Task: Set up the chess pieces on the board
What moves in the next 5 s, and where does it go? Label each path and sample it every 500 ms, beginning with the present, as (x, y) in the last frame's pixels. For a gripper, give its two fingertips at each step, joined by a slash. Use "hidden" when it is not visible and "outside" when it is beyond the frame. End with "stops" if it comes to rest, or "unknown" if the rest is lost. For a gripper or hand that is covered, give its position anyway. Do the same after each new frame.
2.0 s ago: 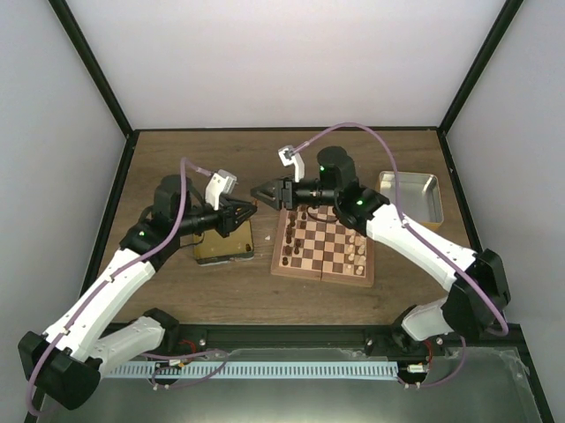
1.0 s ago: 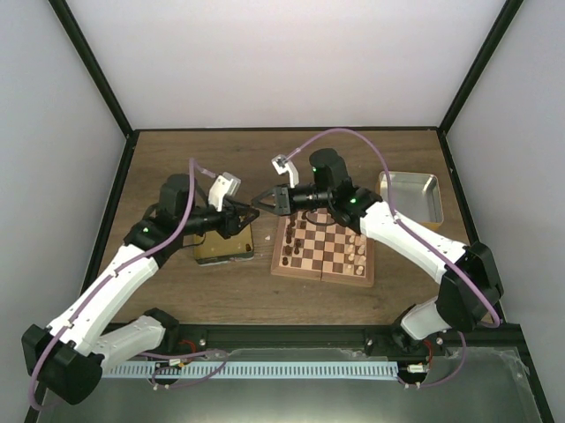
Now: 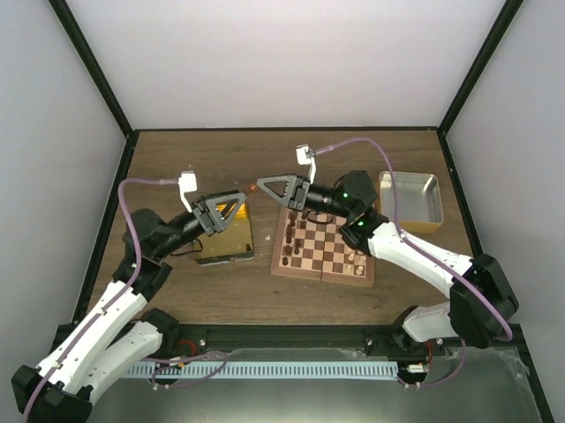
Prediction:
dark brown chess pawn: (252, 187) (251, 187) (250, 182) hidden hidden hidden hidden hidden hidden hidden (301, 234)
robot's left gripper: (240, 193)/(246, 196) (243, 188)/(244, 189) (243, 184)/(243, 184) (236, 180)/(238, 179) (244, 205)/(246, 205) (246, 207)/(248, 207) (246, 209)/(249, 208) (246, 209)/(249, 208) (246, 209)/(249, 209) (248, 220)/(251, 220) (265, 237)/(268, 238)
robot's right gripper: (258, 182)/(258, 182) (256, 182)/(256, 182) (256, 179)/(256, 178) (286, 173)/(289, 173) (305, 228)/(309, 228) (299, 231)/(302, 231) (300, 231)/(303, 231) (300, 232)/(303, 232) (296, 231)/(306, 231) (295, 214)/(309, 215) (323, 204)/(339, 209)

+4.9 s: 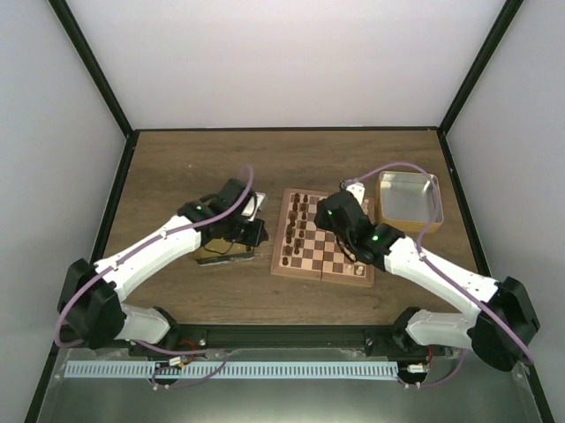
robot's left gripper: (262, 235)/(265, 236) (291, 242)/(294, 244) (302, 248)/(305, 249) (306, 258)/(310, 260) (306, 256)/(313, 259) (308, 242)/(312, 243) (286, 191)/(289, 192) (281, 203)/(284, 204) (286, 209)/(289, 210) stops
robot's right gripper: (318, 203)/(334, 208) (348, 201)/(364, 210) (362, 200)/(380, 210) (377, 204)/(394, 216) (383, 206)/(400, 218) stops

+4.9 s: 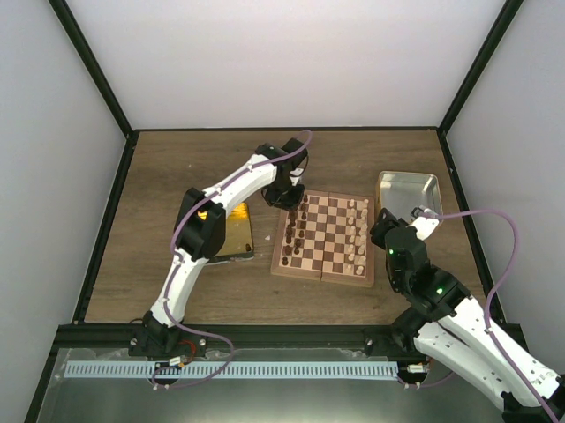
robot's left gripper: (288, 209)/(291, 209) (288, 209)/(292, 209) (289, 209)/(295, 210) (284, 203)/(298, 204) (249, 192)/(269, 192) (206, 231)/(227, 228) (219, 240)/(235, 238) (222, 246)/(237, 244) (235, 243)/(241, 243) (226, 218)/(237, 217) (214, 195)/(233, 200)
robot's right gripper: (383, 209)/(399, 220) (383, 209)/(399, 220) (383, 210)/(399, 220) (381, 210)/(398, 220) (379, 209)/(396, 219) (356, 211)/(374, 220) (344, 210)/(362, 219) (345, 207)/(363, 217) (344, 207)/(362, 216) (341, 209)/(359, 218) (336, 205)/(354, 213)

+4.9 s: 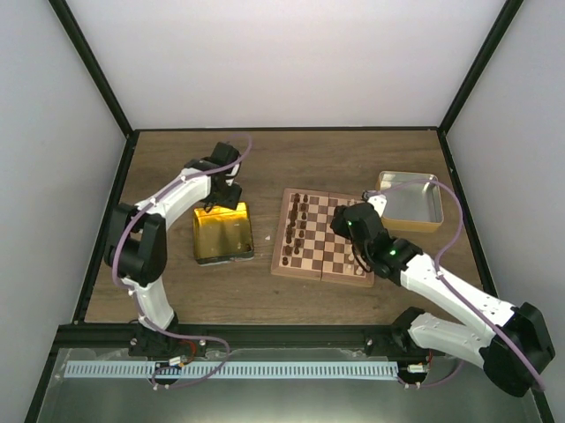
dark brown chess pawn: (248, 248) (250, 243) (250, 240) (251, 239) (251, 239) (251, 239) (259, 219) (259, 199) hidden hidden hidden
gold square tin: (223, 234) (224, 232) (224, 231) (223, 231) (223, 231) (223, 231) (232, 222) (236, 216) (234, 220) stops
robot's left gripper: (213, 197)/(232, 202) (219, 194)/(234, 199) (217, 198)/(227, 200) (206, 200)/(217, 201) (205, 203)/(222, 205) (205, 204)/(222, 206) (210, 204)/(216, 205) (206, 219)/(206, 219) (202, 206)/(213, 205) (239, 207)/(250, 206) (246, 200)/(254, 199)

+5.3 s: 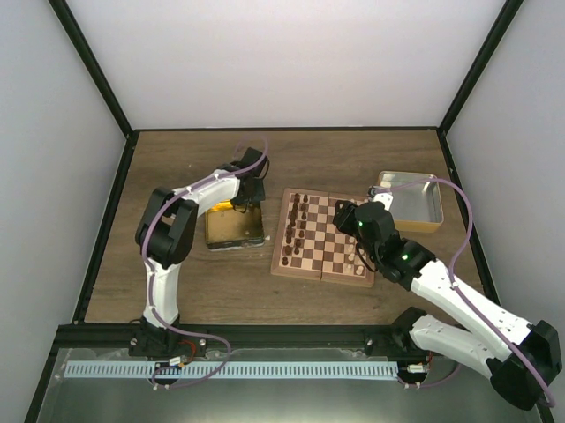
robot's left gripper: (247, 197)/(252, 196) (246, 199)/(251, 198) (244, 202)/(246, 201) (269, 220)/(271, 220) (300, 253)/(302, 254) (299, 260)/(301, 261) (296, 257)/(300, 259) (293, 253)/(304, 257) (256, 210)/(284, 215) (173, 200)/(211, 198) (128, 194)/(169, 188)
robot's right gripper: (338, 202)/(356, 210) (339, 202)/(357, 210) (339, 202)/(357, 211) (343, 203)/(361, 211) (364, 206)/(382, 217) (372, 209)/(391, 221) (372, 210)/(390, 222) (370, 210)/(388, 222) (363, 211)/(392, 222) (397, 203)/(433, 215) (423, 208)/(458, 225)

